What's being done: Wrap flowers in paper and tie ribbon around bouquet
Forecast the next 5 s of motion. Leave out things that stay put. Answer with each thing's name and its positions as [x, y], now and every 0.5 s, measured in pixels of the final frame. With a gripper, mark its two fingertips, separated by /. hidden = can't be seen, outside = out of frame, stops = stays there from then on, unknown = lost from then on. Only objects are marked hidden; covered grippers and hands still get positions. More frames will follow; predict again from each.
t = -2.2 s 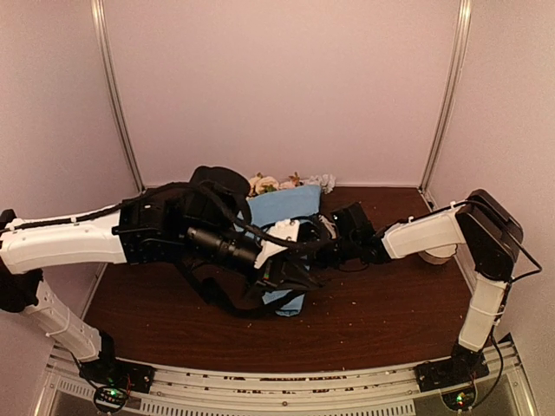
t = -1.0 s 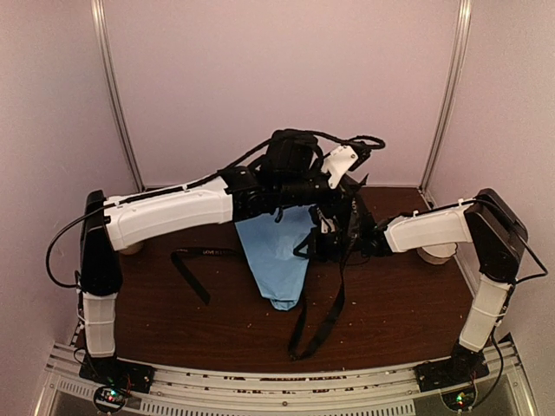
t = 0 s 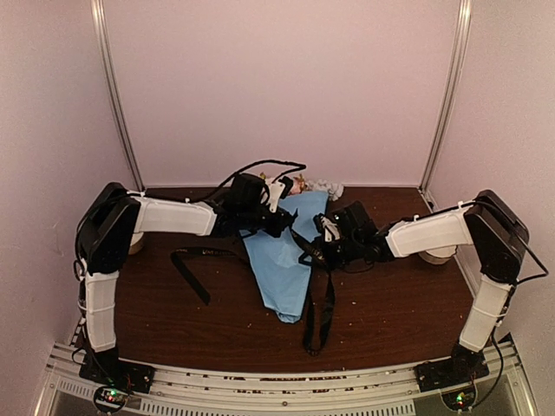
black ribbon with gold lettering: [276, 279] [277, 280] [277, 280] [277, 280] [281, 272] [280, 255] [264, 249] [261, 250] [262, 251] [269, 246] [278, 242]
robot's left gripper: [292, 220]/[292, 220] [281, 234]/[281, 234] [280, 238]/[280, 238] [276, 236]/[276, 236] [267, 234]/[279, 238] [262, 245]/[273, 249] [258, 247]/[269, 252] [193, 225]/[214, 225] [172, 253]/[189, 251] [200, 243]/[200, 243] [254, 203]/[254, 204]
robot's right gripper: [301, 260]/[306, 261] [323, 248]/[333, 248] [289, 256]/[301, 252] [293, 268]/[295, 267] [316, 234]/[316, 234] [325, 150]/[325, 150] [276, 215]/[276, 215] [273, 239]/[273, 239] [268, 243]/[268, 243] [267, 243]/[268, 243] [259, 227]/[265, 229]

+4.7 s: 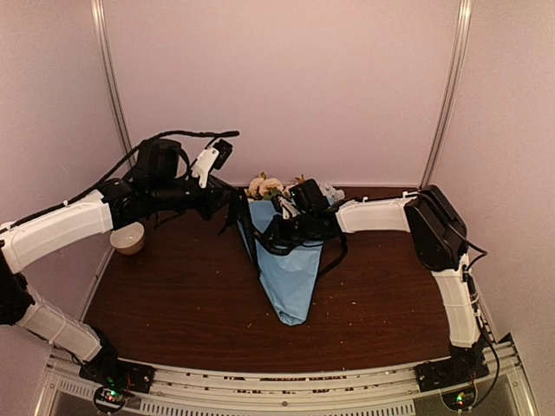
black ribbon with gold lettering: [274, 241] [280, 243] [282, 244] [282, 243] [282, 243] [282, 243] [282, 244] [282, 243] [281, 242] [282, 238] [286, 240]
robot's left gripper: [238, 194]/[238, 194] [263, 214]/[263, 214] [273, 208]/[273, 208] [273, 209]/[273, 209] [274, 209]/[274, 209] [242, 217]/[253, 226] [229, 250]/[238, 258] [237, 248]/[249, 260] [230, 253]/[230, 254] [243, 185]/[243, 185] [250, 200]/[268, 217]
robot's right gripper: [262, 239]/[265, 240] [264, 215]/[271, 218] [271, 215]/[277, 218] [272, 210]/[278, 213] [274, 216]/[275, 217] [278, 217]/[278, 217] [278, 218]/[278, 218] [278, 218]/[278, 218] [280, 218]/[280, 218] [282, 218]/[283, 218] [290, 225]/[290, 225]

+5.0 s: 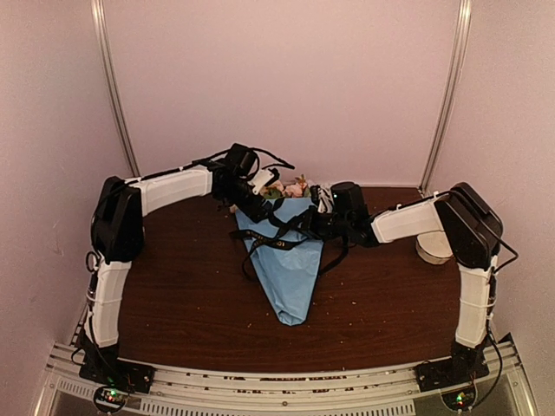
black ribbon with gold lettering: [286, 240] [287, 243] [288, 245] [290, 244] [291, 249] [300, 252] [299, 253] [298, 256] [299, 255] [298, 254] [296, 252]
robot's left gripper: [251, 200]/[269, 216] [264, 213]/[273, 234] [275, 242]/[277, 256] [276, 242]/[276, 243] [274, 238]/[274, 239] [275, 237]/[275, 237] [276, 236]/[276, 236] [277, 235]/[277, 236] [276, 242]/[276, 242] [277, 242]/[277, 243] [275, 239]/[279, 247]
robot's right gripper: [289, 224]/[290, 224] [294, 231]/[294, 231] [294, 234]/[295, 234] [292, 243]/[292, 243] [303, 264]/[306, 263] [309, 236]/[316, 234] [297, 257]/[303, 257] [297, 277]/[301, 275] [322, 246]/[329, 245] [286, 266]/[299, 264] [291, 264]/[291, 264]

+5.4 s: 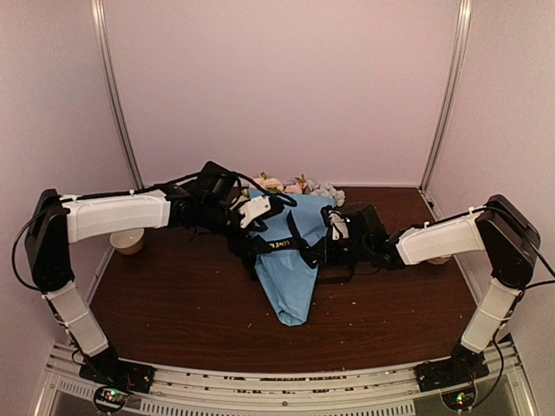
black ribbon with gold lettering: [294, 250] [293, 250] [293, 251] [292, 257] [290, 265] [288, 269] [287, 269] [282, 265] [279, 246] [285, 235] [288, 239]
robot's left gripper: [265, 230]/[270, 251] [234, 257]/[239, 272] [246, 261]/[249, 269] [230, 247]/[230, 247] [222, 242]/[222, 242] [222, 239]/[223, 239] [222, 238]/[222, 238] [221, 236]/[221, 237] [213, 211]/[213, 211] [201, 215]/[201, 215] [211, 211]/[211, 211]
robot's right gripper: [309, 252]/[309, 252] [308, 253]/[309, 253] [308, 252]/[309, 252] [318, 259]/[318, 259] [337, 308]/[359, 296] [340, 260]/[369, 237] [320, 309]/[336, 288] [323, 303]/[324, 303] [314, 231]/[314, 231] [308, 213]/[308, 213] [282, 216]/[283, 215]

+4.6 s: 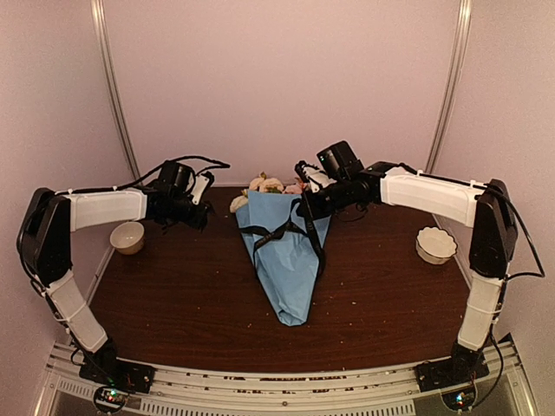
flower bouquet in blue paper: [287, 239] [287, 239] [297, 234] [301, 235] [301, 237] [302, 237] [304, 237] [301, 238] [297, 240] stops
black ribbon with gold lettering: [288, 236] [288, 240] [292, 259] [293, 263] [289, 267] [299, 262] [300, 263] [286, 272] [278, 274] stops
robot's left gripper: [204, 213]/[204, 214] [204, 204]/[204, 204] [122, 222]/[123, 222] [114, 230]/[114, 230] [128, 212]/[129, 212] [227, 192]/[228, 192] [225, 220]/[237, 252] [292, 213]/[297, 242] [324, 227]/[324, 228] [317, 214]/[317, 214] [312, 212]/[314, 216]
robot's right gripper: [299, 213]/[299, 212] [303, 231]/[304, 231] [421, 282]/[421, 282] [430, 287]/[430, 287] [418, 272]/[418, 272] [355, 179]/[356, 179] [325, 202]/[325, 201] [309, 202]/[309, 202] [313, 225]/[315, 221] [328, 287]/[337, 277] [306, 298]/[314, 288]

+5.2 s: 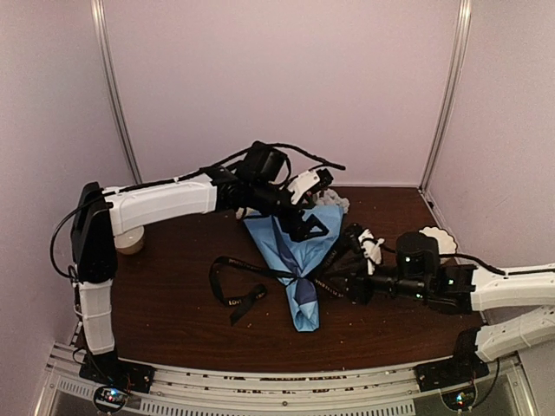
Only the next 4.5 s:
black ribbon with gold lettering: [282, 276] [287, 283] [290, 288] [294, 287] [303, 299] stops
robot's left gripper: [314, 208]/[326, 234] [224, 235]/[242, 254] [216, 271]/[217, 272] [245, 253]/[245, 253] [292, 265]/[292, 265] [294, 258]/[294, 258] [293, 253]/[293, 254] [298, 257]/[298, 258] [273, 264]/[279, 287] [297, 243]/[306, 271]
robot's right gripper: [326, 276]/[334, 267] [346, 263]/[357, 257] [344, 268]/[354, 262] [349, 257]/[359, 250] [322, 263]/[329, 254] [299, 256]/[307, 248] [298, 258]/[300, 256] [308, 257]/[308, 256] [311, 238]/[311, 238] [312, 240]/[313, 240]

